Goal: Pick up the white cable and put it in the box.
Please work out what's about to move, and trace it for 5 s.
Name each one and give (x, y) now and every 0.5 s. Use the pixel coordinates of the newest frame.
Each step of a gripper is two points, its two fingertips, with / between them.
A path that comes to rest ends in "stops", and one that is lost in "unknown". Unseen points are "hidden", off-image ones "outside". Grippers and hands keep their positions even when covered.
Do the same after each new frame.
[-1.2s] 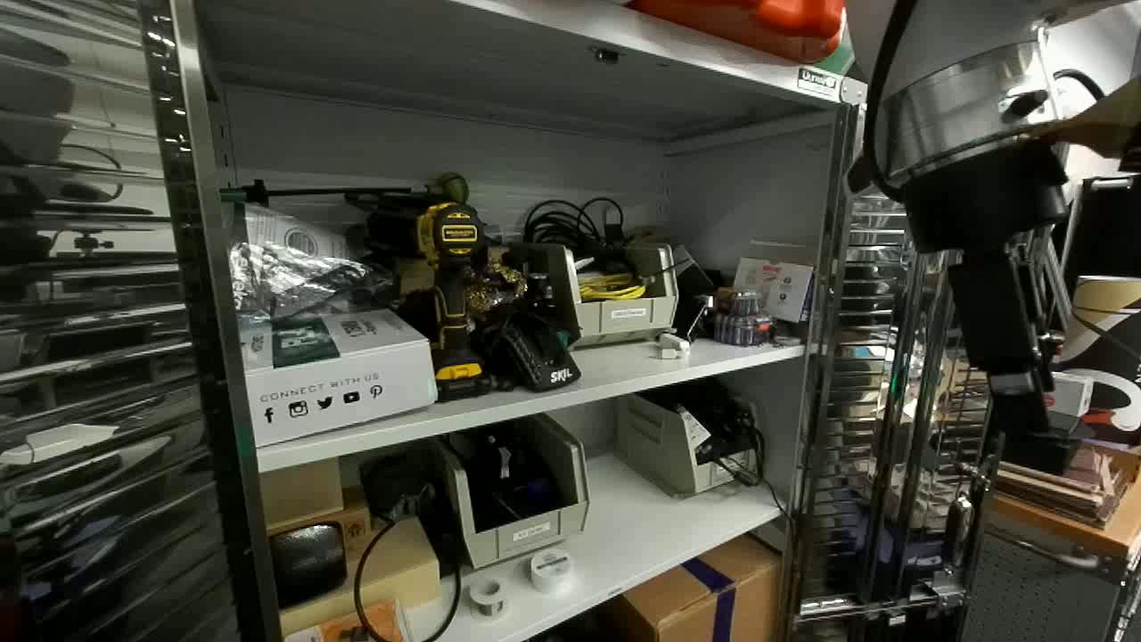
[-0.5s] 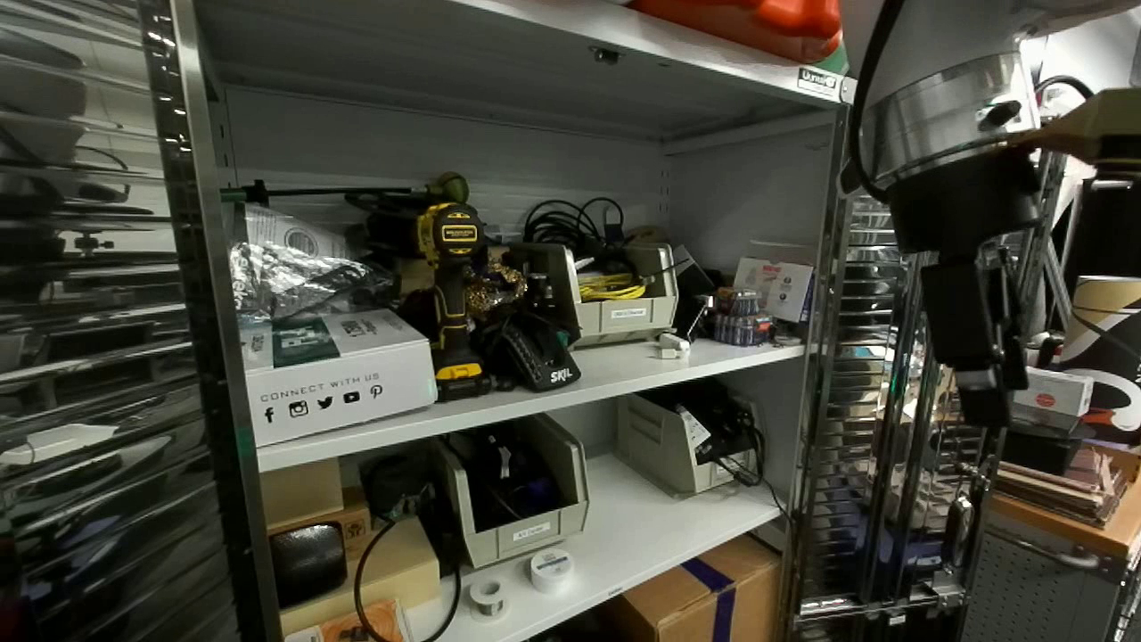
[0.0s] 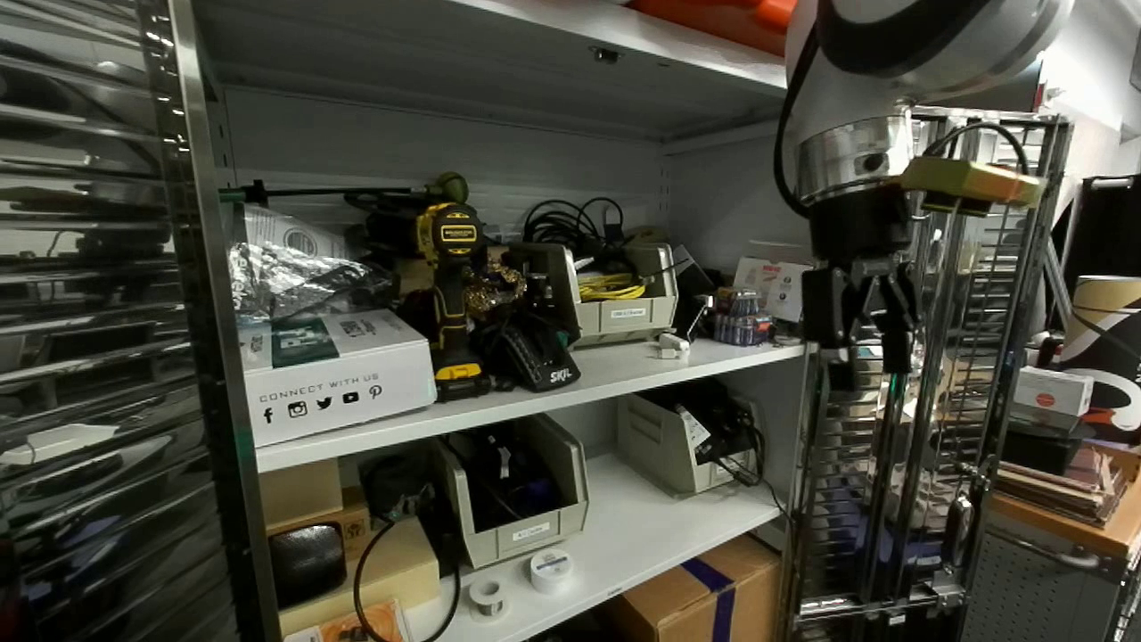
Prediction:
gripper: (898, 377)/(848, 392) (792, 350)/(743, 360) (754, 324)/(710, 338) (753, 330)/(707, 336) (730, 342)/(685, 344) (704, 330)/(660, 332) (697, 336)/(654, 339) (686, 346)/(663, 347) (689, 349)/(680, 350) (690, 344)/(680, 344) (666, 337)/(656, 338)

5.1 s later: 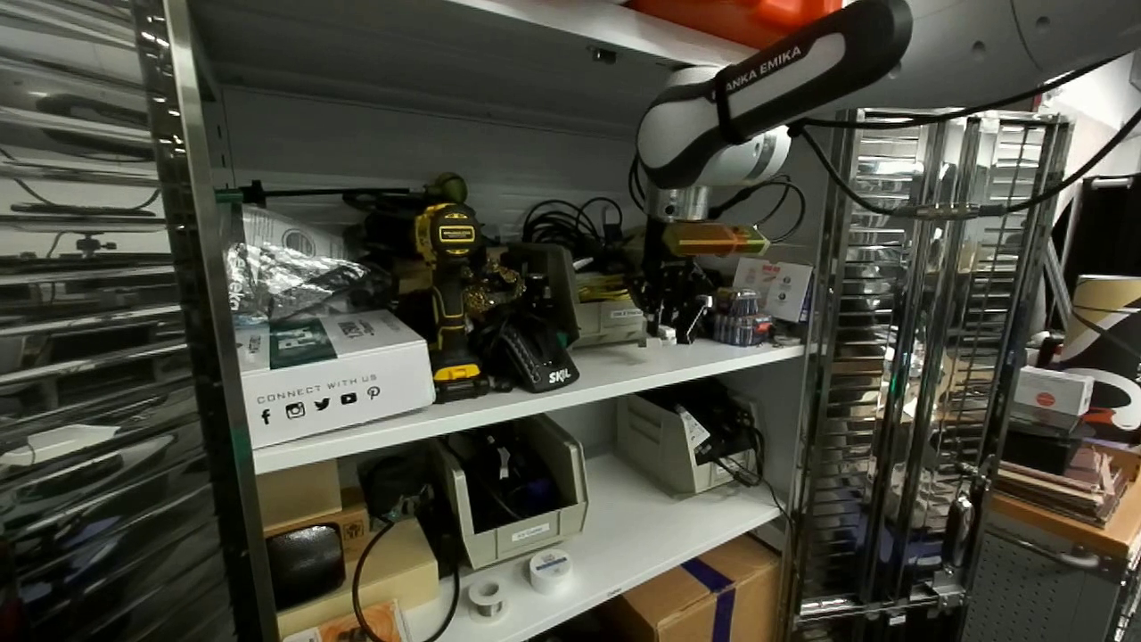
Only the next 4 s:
white cable: (661, 328) (673, 309) (681, 289) (653, 263) (626, 237) (597, 274) stops
gripper: (664, 335)/(654, 336) (676, 321)/(666, 324) (683, 279)/(673, 282) (657, 252)/(647, 256) (633, 223)/(623, 227) (638, 243)/(614, 253) (644, 228)/(597, 243) (674, 288)/(620, 297) (755, 332)/(687, 340)

